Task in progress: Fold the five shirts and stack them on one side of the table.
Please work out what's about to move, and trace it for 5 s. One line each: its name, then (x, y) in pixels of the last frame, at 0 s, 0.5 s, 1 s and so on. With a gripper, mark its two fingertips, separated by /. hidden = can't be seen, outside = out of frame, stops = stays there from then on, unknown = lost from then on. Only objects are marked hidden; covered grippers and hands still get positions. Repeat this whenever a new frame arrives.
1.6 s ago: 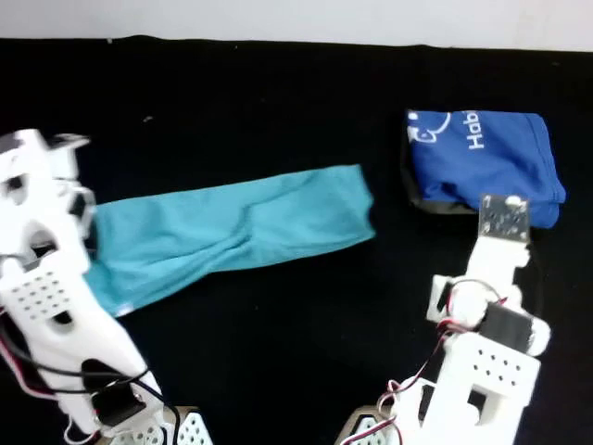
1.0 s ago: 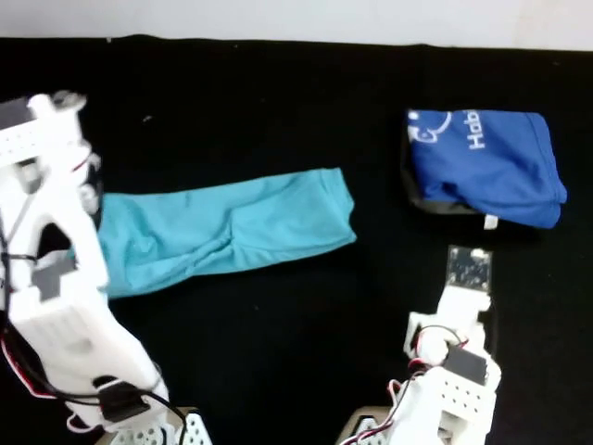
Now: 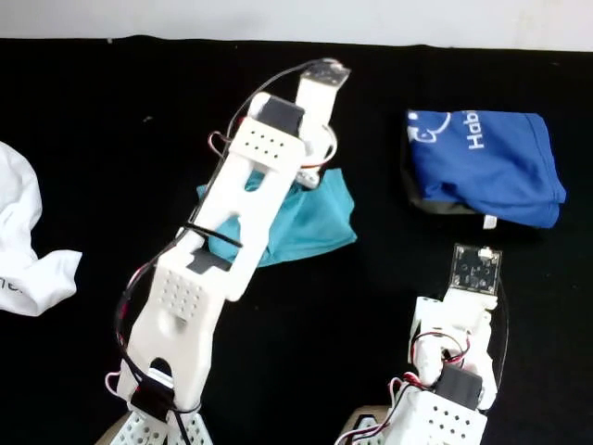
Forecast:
left gripper: (300, 186)/(307, 188) (262, 194)/(269, 196) (245, 206)/(252, 208) (286, 224)/(294, 225) (259, 203)/(267, 205) (312, 231)/(319, 233) (302, 219)/(309, 220) (314, 237)/(321, 238) (306, 209)/(313, 211) (341, 208)/(347, 210) (327, 212)/(334, 214)

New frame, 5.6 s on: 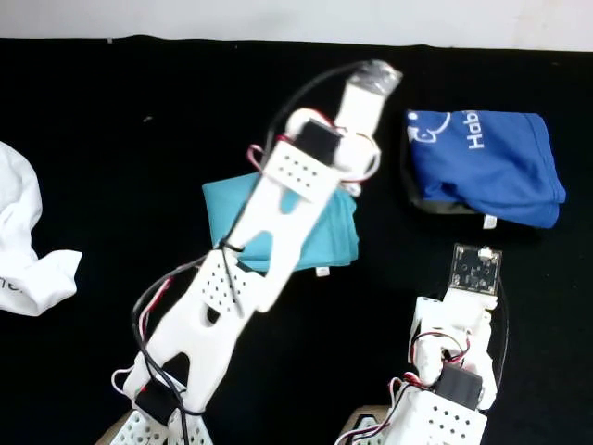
turquoise shirt: (281, 217) (281, 217) (281, 217) (281, 217) (281, 217) (281, 217) (282, 216) (282, 214) (357, 187) (407, 178) (417, 188)
left gripper: (337, 187)/(345, 189) (238, 208)/(246, 209) (139, 229)/(147, 229) (110, 273)/(118, 270) stops
right gripper: (453, 280)/(462, 282) (456, 281)/(466, 283) (460, 282)/(469, 284) (432, 270)/(442, 270) (419, 225)/(432, 223) (358, 172)/(381, 166) (339, 180)/(355, 176) (320, 188)/(329, 185) (386, 156)/(395, 155) (434, 147)/(443, 147) (446, 164)/(455, 165)

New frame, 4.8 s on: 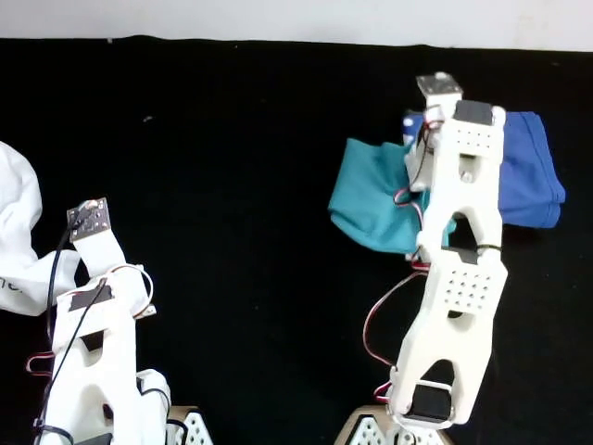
turquoise shirt: (400, 195) (442, 177) (479, 163) (492, 162) stops
white printed shirt: (22, 239) (22, 239) (22, 239) (22, 239) (22, 239) (22, 239) (22, 239) (22, 239) (22, 239) (22, 239) (61, 230)
left gripper: (110, 273)/(118, 271) (110, 273)/(118, 271) (110, 273)/(118, 271) (110, 273)/(118, 271) (110, 273)/(118, 271) (110, 273)/(118, 271) (110, 273)/(118, 271) (86, 270)/(95, 267) (63, 267)/(72, 263) (39, 264)/(49, 260) (56, 212)/(72, 208)
right gripper: (428, 172)/(437, 172) (473, 151)/(482, 153) (512, 134)/(521, 137) (526, 132)/(537, 135) (524, 101)/(554, 109) (482, 83)/(511, 89) (370, 213)/(385, 209) (366, 234)/(379, 229) (362, 255)/(373, 250) (358, 275)/(368, 271) (358, 275)/(368, 271)

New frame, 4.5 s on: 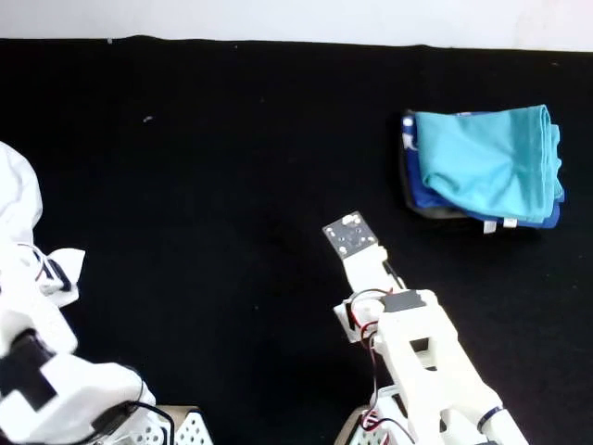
white printed shirt: (22, 239) (61, 230) (99, 221) (146, 226) (156, 268) (132, 304) (119, 317) (115, 322) (136, 297) (180, 196) (240, 230)
left gripper: (39, 264)/(49, 260) (56, 212)/(72, 208) (73, 160)/(95, 156) (90, 135)/(114, 132) (52, 203)/(68, 200) outside outside outside (16, 280)/(26, 275) (41, 191)/(52, 187) (118, 238)/(130, 230)
right gripper: (358, 275)/(368, 271) (358, 275)/(368, 271) (358, 275)/(368, 271) (358, 275)/(368, 271) (357, 272)/(368, 267) (294, 254)/(312, 242) (215, 257)/(239, 237) (183, 279)/(197, 266) (221, 230)/(230, 224) (337, 113)/(347, 108) (355, 156)/(365, 152)

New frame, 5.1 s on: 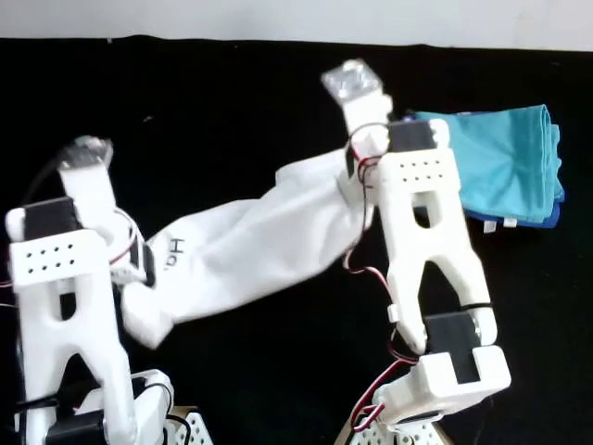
white printed shirt: (252, 246) (270, 261) (287, 276) (287, 278) (287, 281) (287, 282) (287, 278) (287, 274) (285, 277) (285, 277) (281, 271)
left gripper: (135, 257)/(147, 248) (151, 280)/(164, 278) (167, 302)/(182, 308) (167, 294)/(189, 301) (167, 287)/(197, 295) (157, 273)/(181, 277) (141, 253)/(151, 251) (152, 247)/(163, 246) (166, 251)/(184, 251) (152, 245)/(190, 246) (151, 236)/(198, 241)
right gripper: (352, 173)/(362, 170) (386, 227)/(397, 223) (420, 281)/(432, 277) (384, 254)/(402, 247) (349, 227)/(373, 217) (329, 209)/(350, 200) (343, 192)/(355, 187) (366, 199)/(377, 195) (373, 266)/(384, 259) (376, 302)/(387, 292) (366, 258)/(377, 251)

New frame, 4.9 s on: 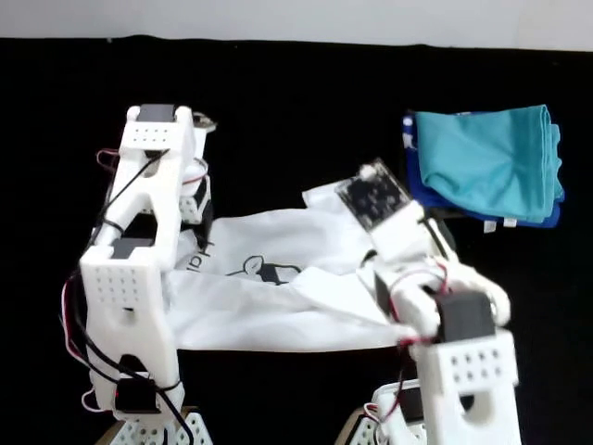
white printed shirt: (285, 277) (264, 246) (242, 216) (234, 214) (230, 220) (228, 224) (228, 228) (228, 227) (235, 214) (245, 196) (245, 196)
left gripper: (152, 245)/(203, 250) (145, 201)/(178, 205) (139, 158)/(153, 159) (103, 167)/(118, 165) (61, 188)/(80, 184) (53, 193)/(72, 187) (53, 193)/(71, 187) (53, 193)/(70, 187) (51, 194)/(68, 188) (54, 205)/(71, 201) (68, 235)/(90, 231)
right gripper: (367, 261)/(378, 253) (362, 248)/(374, 242) (358, 236)/(370, 230) (318, 247)/(334, 236) (269, 263)/(289, 246) (284, 248)/(301, 233) (314, 225)/(328, 216) (324, 199)/(336, 193) (343, 161)/(354, 156) (349, 143)/(366, 137) (304, 192)/(328, 181)

